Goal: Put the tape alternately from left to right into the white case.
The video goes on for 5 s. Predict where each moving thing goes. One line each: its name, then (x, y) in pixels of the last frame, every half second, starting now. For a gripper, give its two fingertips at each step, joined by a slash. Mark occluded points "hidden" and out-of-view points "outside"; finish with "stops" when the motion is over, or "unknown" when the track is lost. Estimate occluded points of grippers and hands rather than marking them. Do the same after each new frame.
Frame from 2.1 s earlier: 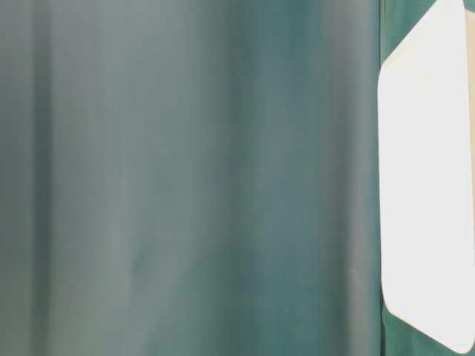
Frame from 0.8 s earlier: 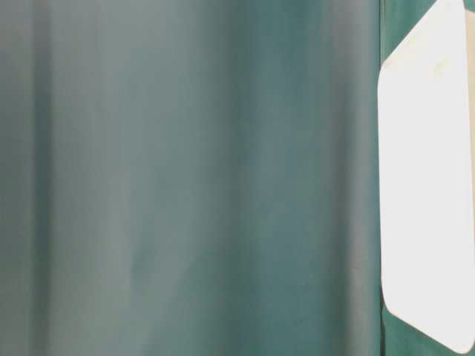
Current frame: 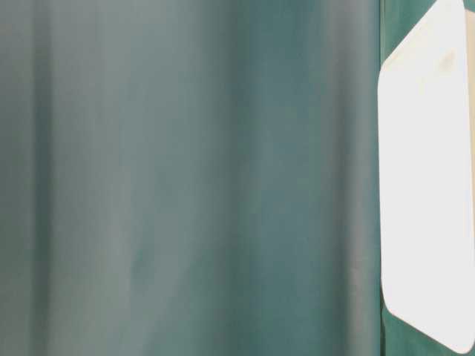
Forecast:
right gripper: outside (275, 10)/(297, 0) (334, 35)/(359, 10) (347, 26)/(369, 7) (360, 17)/(378, 3) (379, 13)/(396, 0) (428, 22)/(445, 0) (474, 23)/(474, 0) (474, 24)/(474, 1) (474, 31)/(474, 9) (474, 31)/(474, 15)

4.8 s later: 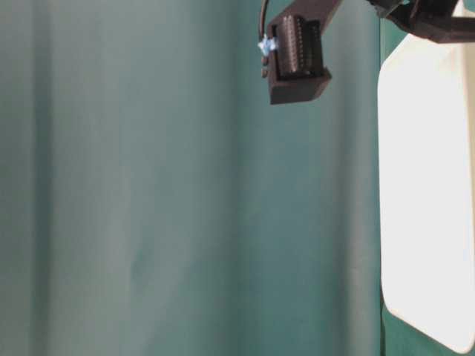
white tape roll: hidden hidden (454, 56) (420, 85) (388, 104) (384, 104) (387, 103) (387, 104) (416, 107) (425, 108) (425, 108)
right gripper: (474, 31)/(474, 15) (474, 31)/(474, 16) (453, 43)/(474, 24) (415, 79)/(453, 70) (384, 106)/(412, 107) (382, 110)/(404, 112) (385, 110)/(408, 113) (386, 112)/(407, 115) (394, 116)/(411, 119) (392, 122)/(409, 125) (398, 135)/(427, 131)

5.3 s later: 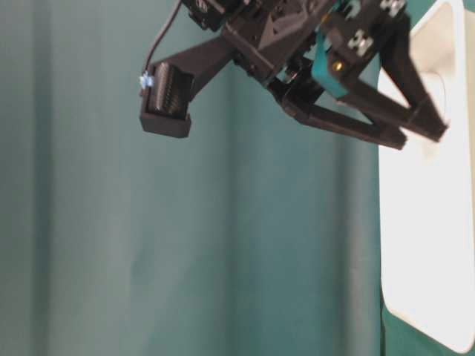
right gripper: (404, 144)/(443, 135) (453, 111)/(474, 91) (456, 104)/(474, 84) (460, 98)/(474, 77) (464, 93)/(474, 71) (466, 91)/(474, 69) (470, 89)/(474, 66) stops

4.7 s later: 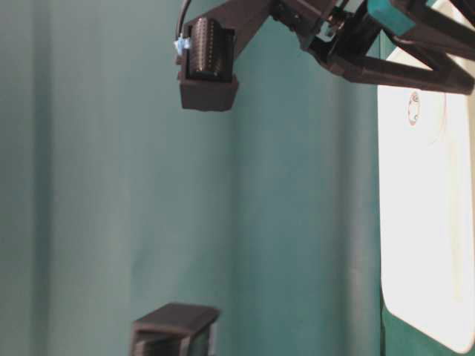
red tape roll: hidden hidden (407, 326) (387, 299) (391, 270) (401, 256) (408, 258) (420, 256) (429, 254) stops
right gripper: (472, 88)/(474, 64) (470, 91)/(474, 67) (467, 95)/(474, 72) (467, 96)/(474, 73) (466, 97)/(474, 75) (465, 98)/(474, 77) (464, 100)/(474, 79) (463, 100)/(474, 79) (463, 101)/(474, 80) stops
left gripper: outside outside (389, 313)/(395, 323) (373, 289)/(379, 296) (378, 263)/(385, 267) (387, 251)/(395, 253) (384, 257)/(398, 262) (373, 267)/(400, 279) (368, 282)/(409, 306) (396, 313)/(443, 349) (418, 332)/(468, 355)

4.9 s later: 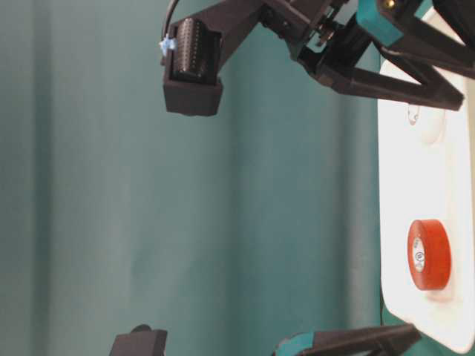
yellow tape roll: hidden hidden hidden hidden hidden hidden hidden hidden hidden (471, 185) (458, 184)
right gripper: (461, 104)/(474, 84) (461, 104)/(474, 84) (462, 106)/(474, 85) (470, 111)/(474, 88) (474, 117)/(474, 93) (474, 142)/(474, 123) (474, 161)/(474, 148) (474, 174)/(474, 167) (474, 174)/(474, 169) (474, 174)/(474, 166) (457, 179)/(474, 169)

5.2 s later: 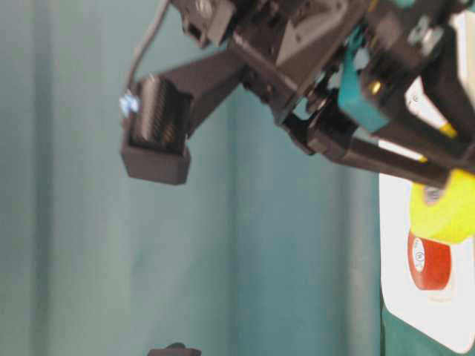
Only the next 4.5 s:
yellow tape roll: (450, 184) (416, 167) (401, 168) (417, 170) (442, 166) (453, 165) stops
right gripper: (447, 182)/(474, 172) (410, 169)/(443, 168) (394, 171)/(429, 175) (405, 173)/(437, 177) (424, 171)/(452, 172) (429, 169)/(459, 171) (423, 172)/(457, 172) (409, 181)/(452, 174) (415, 183)/(465, 172) (457, 147)/(473, 127)

